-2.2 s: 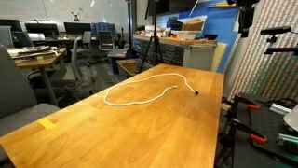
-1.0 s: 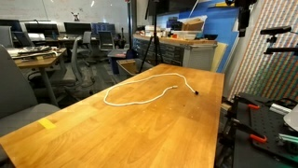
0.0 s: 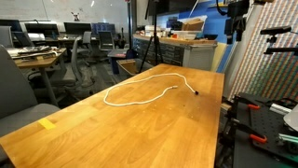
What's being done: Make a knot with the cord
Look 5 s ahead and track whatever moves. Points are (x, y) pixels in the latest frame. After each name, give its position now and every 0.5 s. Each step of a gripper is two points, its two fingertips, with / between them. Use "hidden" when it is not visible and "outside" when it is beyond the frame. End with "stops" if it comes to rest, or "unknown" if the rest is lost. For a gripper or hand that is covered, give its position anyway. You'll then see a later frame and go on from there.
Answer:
gripper: (238, 41)/(230, 44) (240, 41)/(231, 43) (232, 40)/(221, 41) (209, 44)/(196, 41) (197, 51)/(184, 49) (199, 60)/(187, 61) (202, 69)/(193, 75) (203, 75)/(194, 80) (206, 83)/(195, 88) (207, 88)/(195, 91) (194, 86)/(186, 88)

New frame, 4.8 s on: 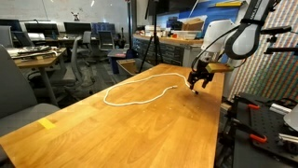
white cord: (147, 90) (147, 90) (147, 90) (147, 90) (147, 90) (146, 90) (143, 88) (141, 90) (139, 96) (139, 110) (139, 110)
gripper: (203, 88)/(191, 89) (190, 88)/(183, 89) (193, 87)/(184, 90) (203, 89)/(192, 94) (201, 95)/(195, 98) (194, 97)/(194, 97) (176, 76)/(175, 77) (155, 56)/(154, 56) (152, 65)/(148, 64) (166, 68)/(162, 73) (178, 60)/(179, 69)

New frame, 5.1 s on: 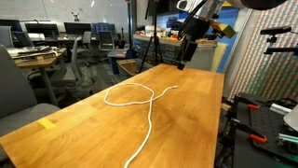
gripper: (178, 60)/(179, 69) (205, 70)/(211, 79) (208, 72)/(215, 81) (190, 63)/(196, 73) (184, 65)/(192, 74) (186, 78)/(197, 87) (174, 80)/(183, 90) (172, 82)/(181, 91) (172, 85)/(180, 94) (169, 87)/(175, 96) (167, 85)/(172, 92)

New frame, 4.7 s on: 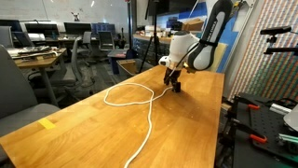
gripper: (167, 85)/(173, 94) (170, 88)/(172, 93) (177, 95)/(177, 96) (173, 88)/(173, 88) (182, 63)/(182, 64) (188, 65)/(189, 68) (188, 70)/(192, 74) (178, 81)/(181, 86) (174, 85)/(176, 90) (175, 85)/(176, 88) (178, 83)/(178, 84)

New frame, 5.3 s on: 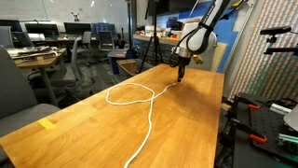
white cord: (140, 109) (140, 109) (140, 109) (140, 109) (141, 108) (147, 105) (152, 102) (150, 103) (149, 104) (147, 105) (146, 106)
gripper: (179, 80)/(179, 82) (175, 78)/(177, 84) (173, 82)/(176, 88) (173, 85)/(175, 87) (174, 85)/(174, 86) (186, 69)/(187, 69) (201, 61)/(201, 61) (180, 65)/(180, 65) (160, 70)/(160, 71) (149, 78)/(149, 79) (144, 76)/(146, 82)

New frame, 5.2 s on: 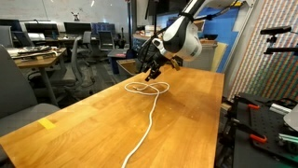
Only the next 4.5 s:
gripper: (144, 73)/(146, 80) (146, 71)/(149, 81) (151, 74)/(156, 83) (167, 70)/(175, 76) (177, 73)/(187, 76) (175, 77)/(182, 80) (164, 74)/(168, 82) (157, 73)/(159, 81) (158, 76)/(160, 83) (151, 71)/(153, 79)

